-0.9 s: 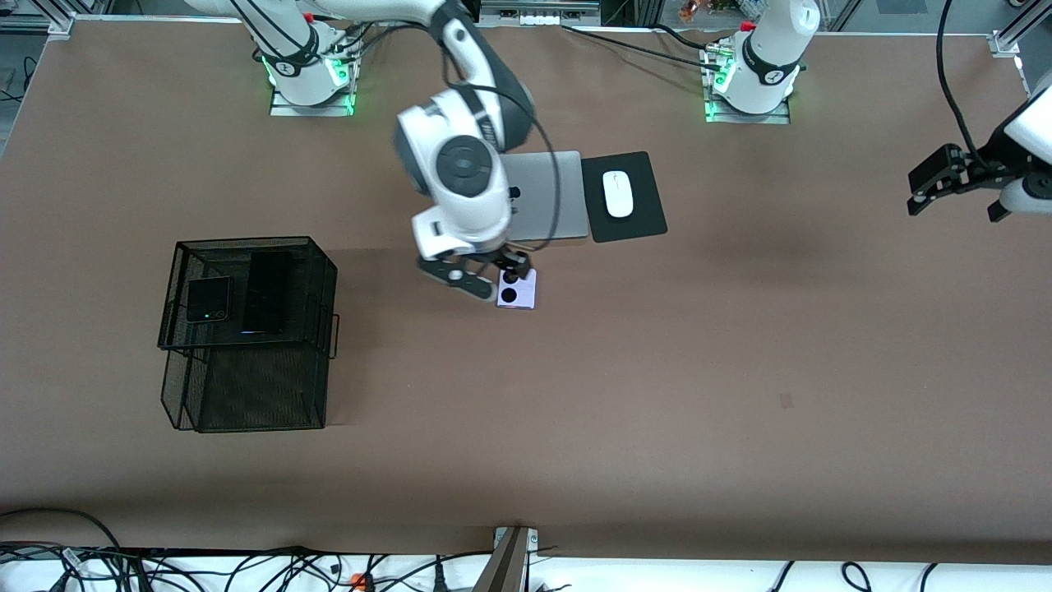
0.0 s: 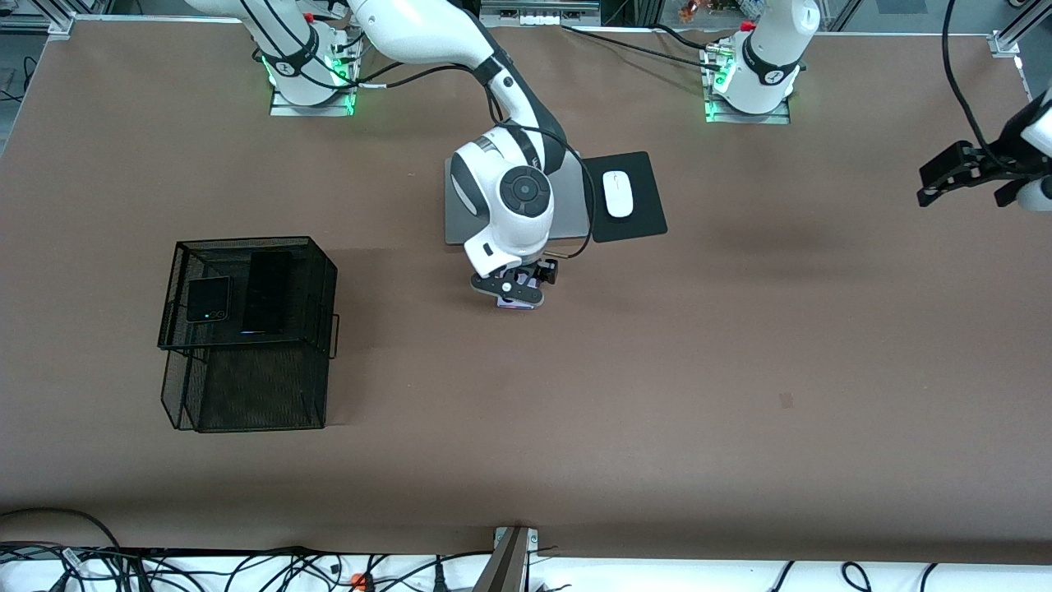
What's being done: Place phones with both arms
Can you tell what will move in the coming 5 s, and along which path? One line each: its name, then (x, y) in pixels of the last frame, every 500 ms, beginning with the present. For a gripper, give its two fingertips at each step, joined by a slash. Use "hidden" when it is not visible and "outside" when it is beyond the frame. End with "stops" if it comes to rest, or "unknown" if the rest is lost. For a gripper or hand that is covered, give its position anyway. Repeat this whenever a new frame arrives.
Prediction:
lavender folded phone: (516, 288) (516, 288) (516, 288) (516, 288) (516, 288) (457, 296) (350, 311) (243, 327) (222, 367) (233, 399) (246, 398)
robot's right gripper: (494, 270)/(536, 283) (493, 281)/(535, 288) (497, 277)/(539, 283) (493, 280)/(533, 287) (499, 282)/(534, 287) (484, 272)/(523, 279) (383, 270)/(429, 275) (223, 301)/(272, 300) (181, 359)/(227, 356) (216, 387)/(257, 385) (220, 389)/(267, 387)

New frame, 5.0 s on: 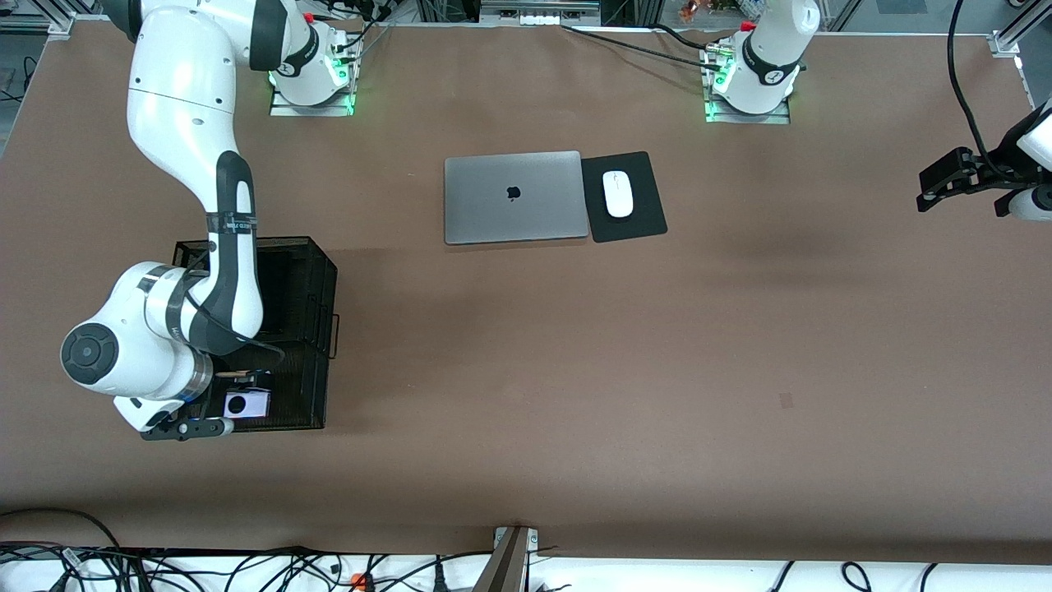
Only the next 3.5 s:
robot's right gripper: (220, 389)/(266, 387) (193, 366)/(244, 362) (177, 311)/(235, 309) (145, 258)/(206, 257) (99, 233)/(160, 232) (70, 219)/(134, 220) (69, 210)/(134, 213) (69, 210)/(133, 213)

